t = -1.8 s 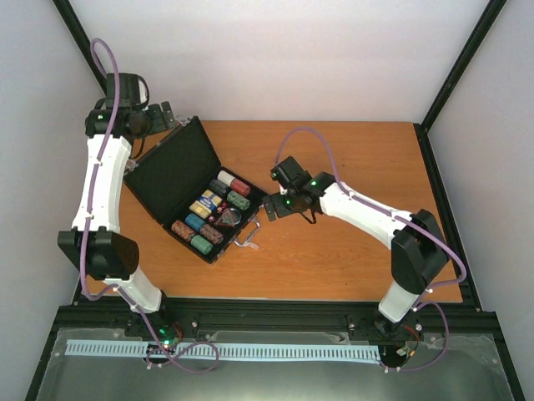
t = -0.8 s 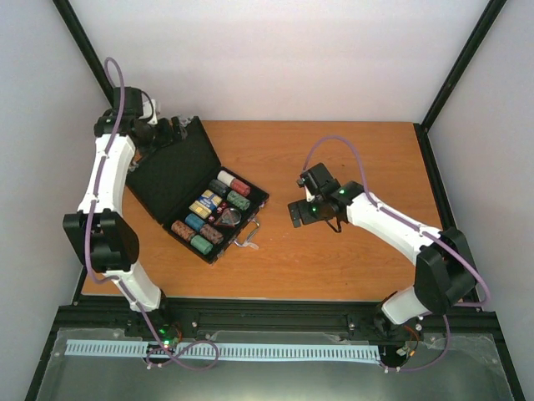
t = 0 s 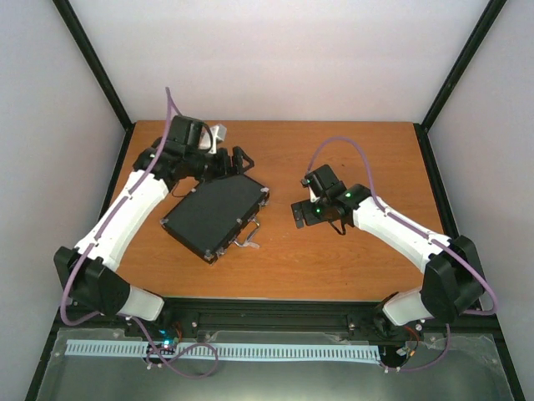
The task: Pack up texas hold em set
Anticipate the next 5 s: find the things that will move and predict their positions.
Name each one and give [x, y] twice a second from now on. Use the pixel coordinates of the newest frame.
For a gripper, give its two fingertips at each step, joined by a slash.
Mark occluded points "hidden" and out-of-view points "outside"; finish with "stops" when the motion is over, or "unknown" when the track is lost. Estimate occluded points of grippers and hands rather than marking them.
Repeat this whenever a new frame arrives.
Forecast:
robot's left gripper: [227, 170]/[252, 163] [209, 190]/[238, 182] [207, 206]/[236, 200] [206, 214]/[235, 208] [206, 213]/[234, 208] [179, 176]/[205, 162] [183, 196]/[207, 182] [184, 196]/[207, 183] [185, 196]/[208, 183] [178, 189]/[201, 175] [165, 192]/[184, 173]
robot's right gripper: [295, 215]/[325, 207] [284, 209]/[300, 204] [270, 205]/[270, 205] [266, 199]/[266, 199] [267, 198]/[267, 198] [262, 203]/[262, 203] [243, 235]/[243, 234] [221, 250]/[221, 250] [221, 254]/[222, 254] [231, 260]/[231, 260] [238, 268]/[238, 268]

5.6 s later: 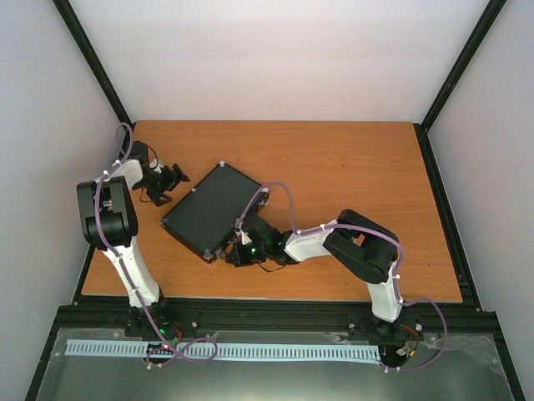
black poker set case: [215, 212] [211, 209] [210, 208] [210, 208] [208, 206] [205, 203] [208, 205] [212, 207] stops
robot's right gripper: [226, 260]/[227, 260] [219, 255]/[219, 255] [229, 259]/[229, 259] [220, 257]/[220, 257] [217, 250]/[217, 250] [212, 247]/[212, 247] [222, 251]/[222, 251] [215, 249]/[216, 248] [219, 260]/[219, 260] [210, 257]/[210, 257] [209, 256]/[209, 256]

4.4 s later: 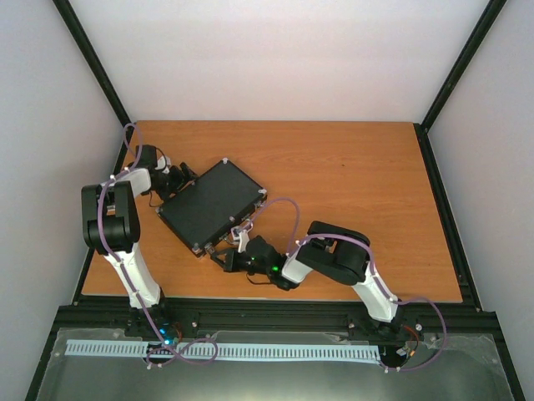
robot's left gripper: [181, 195]/[198, 178] [181, 196]/[198, 179] [180, 196]/[198, 179] [185, 194]/[201, 174] [188, 171]/[204, 152] [198, 176]/[214, 157] [198, 176]/[214, 158] [199, 177]/[215, 159] [199, 176]/[215, 158] [194, 162]/[212, 146] [176, 147]/[199, 133]
robot's right gripper: [211, 257]/[211, 257] [208, 255]/[208, 255] [210, 257]/[210, 257] [265, 227]/[266, 227] [269, 192]/[269, 192] [265, 202]/[265, 202] [264, 209]/[264, 209] [266, 209]/[266, 209] [262, 201]/[262, 201] [267, 202]/[282, 204] [275, 187]/[304, 186]

